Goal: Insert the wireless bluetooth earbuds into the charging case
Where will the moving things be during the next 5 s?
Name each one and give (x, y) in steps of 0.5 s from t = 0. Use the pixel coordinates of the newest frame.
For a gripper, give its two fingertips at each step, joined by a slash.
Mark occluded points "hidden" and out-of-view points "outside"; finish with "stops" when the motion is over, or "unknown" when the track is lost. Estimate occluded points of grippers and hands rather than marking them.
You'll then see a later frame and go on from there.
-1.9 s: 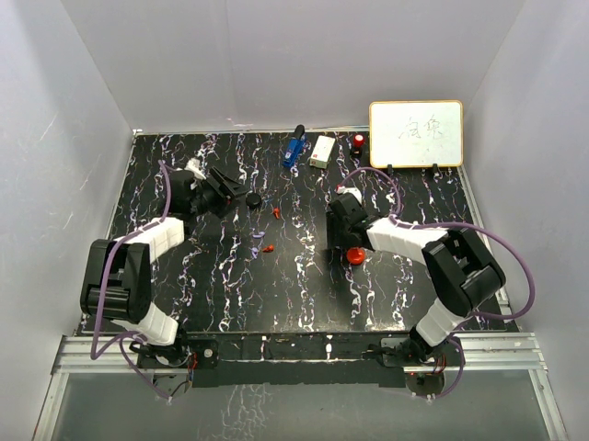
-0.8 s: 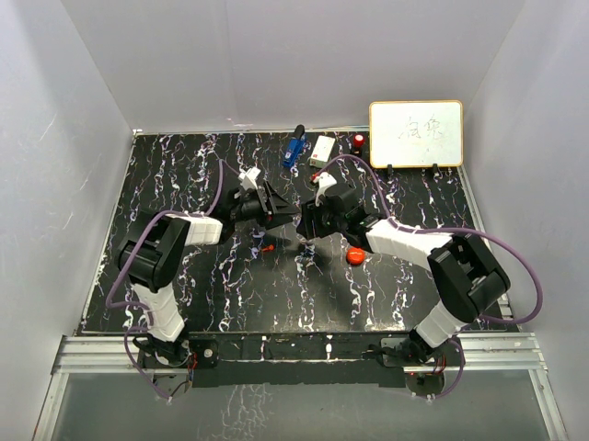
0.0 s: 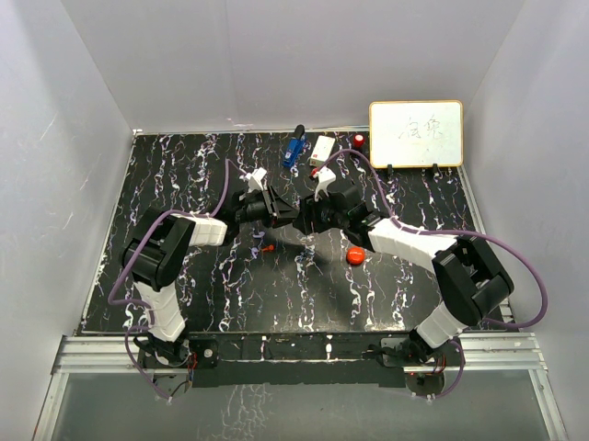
purple charging case: hidden hidden (305, 209) (305, 210) (306, 211) (306, 211) (307, 212) (309, 212) (312, 211) (315, 210) (317, 210)
robot's left gripper: (302, 218)/(304, 215) (302, 214)/(304, 211) (305, 208)/(305, 206) (306, 208)/(306, 206) (309, 210)/(309, 207) (310, 209)/(310, 206) (310, 208)/(310, 205) (310, 209)/(310, 204) (304, 207)/(309, 200) (303, 215)/(312, 209) (304, 215)/(314, 209)
robot's right gripper: (294, 223)/(306, 218) (293, 218)/(312, 211) (317, 203)/(328, 203) (311, 206)/(317, 207) (310, 207)/(314, 208) (311, 206)/(314, 207) (310, 206)/(313, 207) (313, 207)/(315, 208) (320, 205)/(322, 206) stops

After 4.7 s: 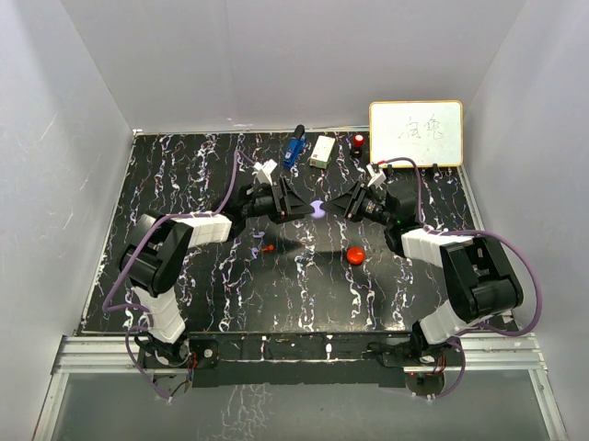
robot's left gripper: (305, 215)/(314, 209) (303, 216)/(313, 209) (281, 219)/(302, 209) (249, 223)/(277, 217) (250, 231)/(274, 231) (251, 230)/(271, 231) (253, 230)/(270, 231) (253, 233)/(268, 235) (256, 234)/(266, 235) (259, 232)/(266, 233) (260, 233)/(265, 234)

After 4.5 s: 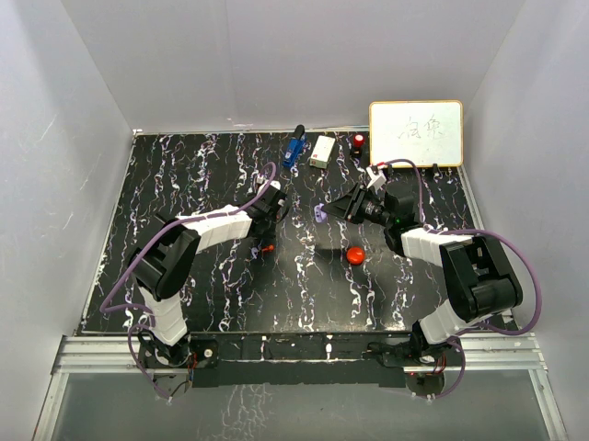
purple charging case: (320, 212) (320, 213) (320, 213) (318, 210) (316, 204) (315, 201) stops
robot's left gripper: (259, 232)/(266, 233) (260, 233)/(265, 234) (280, 209)/(284, 209) (297, 189)/(299, 187) (302, 186)/(303, 184) (302, 186)/(303, 185) (304, 190)/(304, 189) (309, 187)/(309, 185) stops
robot's right gripper: (323, 207)/(325, 209) (323, 207)/(325, 209) (323, 208)/(325, 209) (321, 204)/(322, 206) (320, 198)/(321, 200) (320, 195)/(320, 198) stops

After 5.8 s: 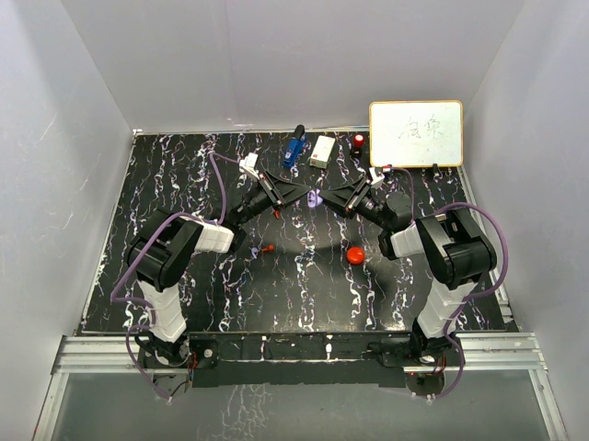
purple charging case: (315, 198) (315, 198) (315, 198) (315, 198) (315, 198) (314, 198) (314, 199) (314, 199) (314, 199) (314, 198) (328, 195)
purple earbud: (311, 189) (311, 191) (311, 193) (310, 195) (309, 196) (309, 197) (308, 199) (308, 199) (311, 210) (323, 267) (328, 280)
robot's left gripper: (310, 189)/(310, 187) (310, 190)/(311, 189) (309, 194)/(310, 193) (309, 194)/(310, 193) (308, 196)/(309, 195) (306, 199)/(309, 196) (305, 200)/(308, 197) (304, 199)/(307, 197) (307, 202)/(310, 200) (305, 204)/(308, 201) (308, 231)/(315, 230)
robot's right gripper: (320, 193)/(319, 196) (320, 192)/(319, 195) (319, 193)/(319, 196) (319, 193)/(319, 196) (319, 193)/(319, 196) (319, 193)/(319, 196) (319, 193)/(319, 196) (319, 194)/(319, 197) (319, 193)/(319, 196) (319, 193)/(319, 196) (335, 190)/(336, 193)

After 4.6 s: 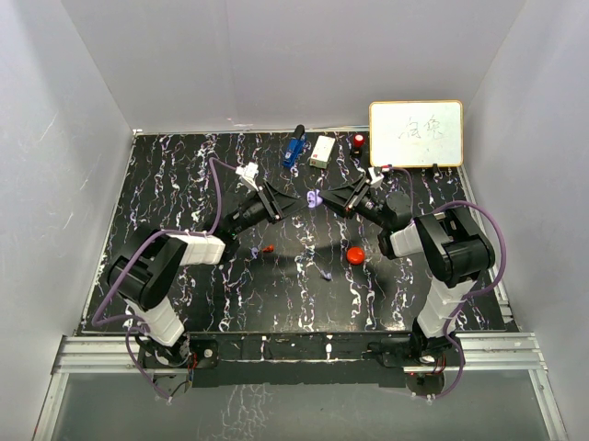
purple charging case: (314, 198) (331, 194) (344, 191) (350, 191) (353, 191) (354, 192) (355, 193) (355, 195) (348, 199) (336, 200) (327, 201)
purple earbud: (328, 276) (328, 281) (329, 285) hidden hidden hidden hidden hidden hidden (312, 184) (315, 189)
robot's left gripper: (304, 205)/(308, 202) (310, 240)/(317, 239) (328, 268)/(339, 274) (322, 276)/(334, 285) (322, 278)/(333, 286) (324, 279)/(333, 286) (329, 282)/(333, 286) (316, 264)/(320, 266) (300, 195)/(302, 194) (311, 185)/(312, 184) (313, 187)/(314, 186)
robot's right gripper: (319, 193)/(319, 196) (338, 188)/(340, 191) (349, 187)/(352, 189) (356, 185)/(359, 187) (358, 186)/(360, 188) (358, 186)/(361, 188) (359, 188)/(362, 190) (359, 188)/(361, 190) (351, 196)/(353, 198) (343, 193)/(343, 196) (331, 197)/(331, 199)

